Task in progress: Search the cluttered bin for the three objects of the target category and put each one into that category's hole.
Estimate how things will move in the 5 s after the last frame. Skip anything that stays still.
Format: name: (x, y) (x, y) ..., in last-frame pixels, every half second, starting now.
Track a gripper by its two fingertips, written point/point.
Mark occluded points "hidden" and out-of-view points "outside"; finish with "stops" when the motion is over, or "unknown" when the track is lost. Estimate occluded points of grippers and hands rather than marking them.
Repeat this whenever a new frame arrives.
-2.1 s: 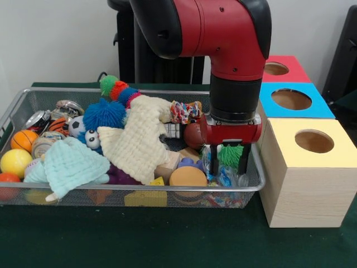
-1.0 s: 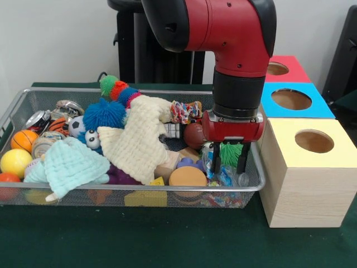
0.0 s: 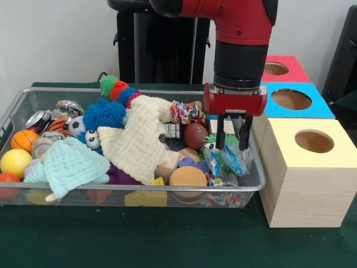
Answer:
crushed clear plastic bottle with blue label: (237, 159) (233, 173) stops
gripper: (236, 151)/(222, 151) (231, 134)/(231, 134) (231, 114)/(231, 114) (239, 121)/(219, 120) (241, 129)/(218, 128) (235, 144)/(213, 143) (221, 151)/(198, 149) (209, 153)/(187, 151) (201, 155)/(179, 154) (204, 161)/(182, 161) (218, 160)/(197, 162)

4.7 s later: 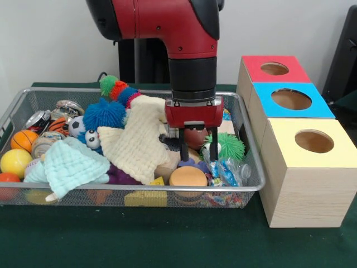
crushed clear plastic bottle with blue label: (212, 162) (213, 164) (218, 161) (224, 159) (226, 155) (224, 142) (213, 118) (214, 93) (253, 70) (287, 58) (281, 62)
gripper: (208, 161)/(187, 161) (222, 160)/(201, 162) (230, 158)/(210, 160) (225, 157)/(218, 158) (224, 154)/(222, 155) (224, 139)/(222, 140) (212, 112)/(209, 112) (207, 83)/(204, 82) (246, 62)/(244, 62) (286, 48)/(284, 48) (282, 52)/(279, 52)

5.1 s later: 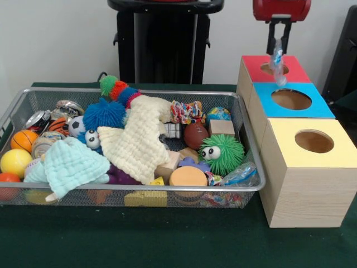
crushed clear plastic bottle with blue label: (278, 63) (263, 68) (268, 72) (284, 75) (277, 80) hidden hidden hidden hidden hidden hidden
gripper: (276, 54)/(274, 54) (261, 60)/(258, 59) (262, 62)/(260, 61) (279, 65)/(276, 65) (284, 69)/(281, 68) (289, 69)/(268, 67) (287, 72)/(264, 69) (281, 91)/(256, 88) (257, 106)/(232, 101) (229, 121)/(204, 115) (234, 136)/(209, 130)

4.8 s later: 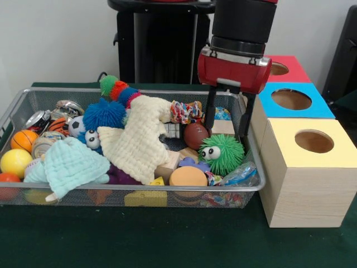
crushed clear plastic bottle with blue label: (239, 176) (239, 176) (239, 176) (239, 176) (239, 176) (239, 176) (239, 177) (237, 176) (236, 172) stops
gripper: (232, 130)/(207, 124) (237, 147)/(212, 141) (235, 162)/(210, 156) (232, 175)/(207, 169) (233, 177)/(209, 171) (238, 177)/(214, 171) (239, 182)/(215, 177) (236, 179)/(214, 174) (237, 175)/(215, 171) (241, 177)/(219, 173) (235, 175)/(230, 174)

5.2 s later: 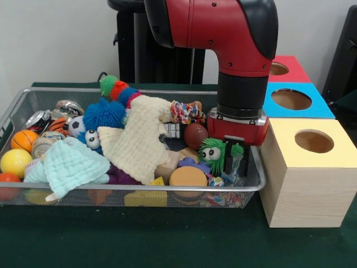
crushed clear plastic bottle with blue label: (235, 170) (236, 167) (248, 137) (258, 95) (269, 68) (285, 58) (291, 69) (295, 85) (301, 91) hidden hidden
gripper: (235, 175)/(229, 174) (234, 172)/(228, 170) (247, 138)/(240, 136) (254, 93)/(247, 92) (265, 55)/(257, 54) (286, 45)/(279, 44) (286, 62)/(279, 62) (287, 80)/(281, 80) (304, 84)/(299, 84) (309, 87)/(287, 84) (303, 78)/(283, 74)

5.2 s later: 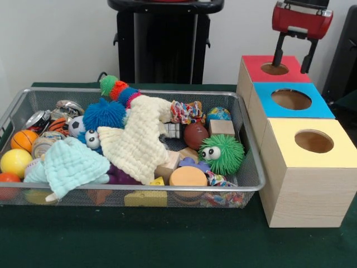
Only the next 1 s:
gripper: (298, 72)/(277, 68) (282, 68)/(261, 63) (256, 60)/(233, 54)

